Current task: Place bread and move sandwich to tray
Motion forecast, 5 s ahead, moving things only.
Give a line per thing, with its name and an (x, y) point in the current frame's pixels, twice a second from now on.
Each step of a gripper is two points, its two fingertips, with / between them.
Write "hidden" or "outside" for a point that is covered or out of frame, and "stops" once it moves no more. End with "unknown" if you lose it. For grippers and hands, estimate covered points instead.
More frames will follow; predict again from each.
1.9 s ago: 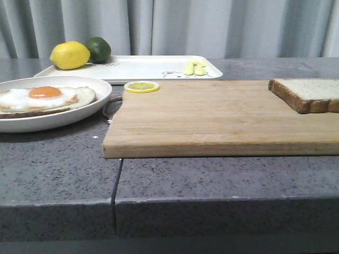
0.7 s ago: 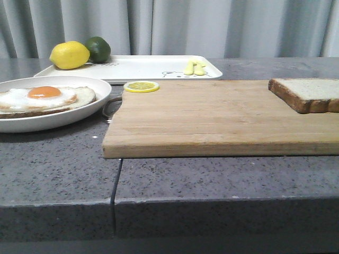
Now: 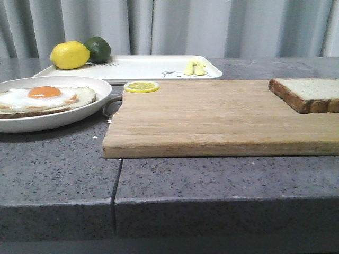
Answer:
plain bread slice: (314, 95) (313, 94) (315, 68) (270, 4) (158, 1) (81, 13) (35, 44) (28, 74) (35, 82) (44, 82) (48, 81)
robot's right gripper: outside outside outside outside outside outside (49, 16)/(59, 27) (55, 58)/(63, 67) (60, 62)/(71, 71) (68, 72)/(95, 94) (96, 25)/(121, 50)

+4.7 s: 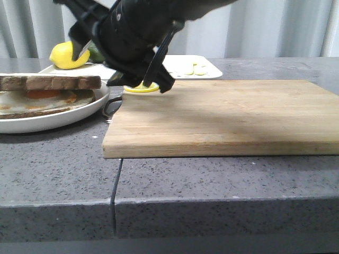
robot's right gripper: (78, 63)/(104, 86) outside outside outside outside outside outside outside outside outside outside

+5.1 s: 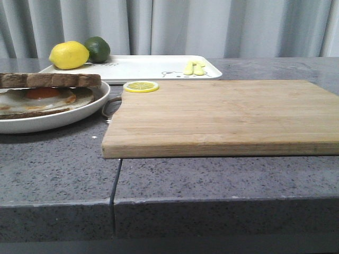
plain bread slice: (48, 80) (48, 80) (48, 80) (48, 80) (48, 80) (48, 70) (49, 48) (58, 6) (88, 7) (123, 24) (128, 40)
round white plate: (40, 104) (40, 104) (40, 104) (40, 104) (40, 104) (41, 94) (42, 74) (53, 31) (79, 26) (114, 42) (120, 57)
bread slice with fried egg: (41, 102) (41, 102) (41, 102) (41, 102) (41, 102) (41, 91) (42, 70) (53, 27) (83, 23) (117, 39) (123, 54)
robot's left gripper: outside outside outside outside outside outside outside outside (31, 28)/(32, 27) (76, 43)/(77, 43) (85, 57)/(86, 57)

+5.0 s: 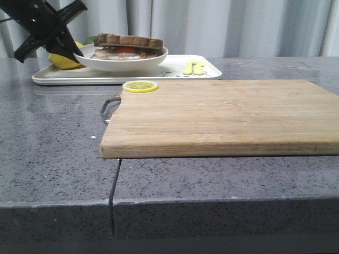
plain bread slice: (129, 42) (129, 45) (129, 49) (130, 52) stops
round white plate: (121, 58) (123, 61) (125, 64) (127, 66) stops
bread slice with fried egg: (123, 55) (125, 58) (127, 61) (129, 64) stops
robot's left gripper: (86, 59)/(87, 58) (92, 73)/(93, 72) (93, 72)/(93, 72) (90, 75)/(101, 64) (73, 43)/(86, 32) outside outside outside outside outside outside

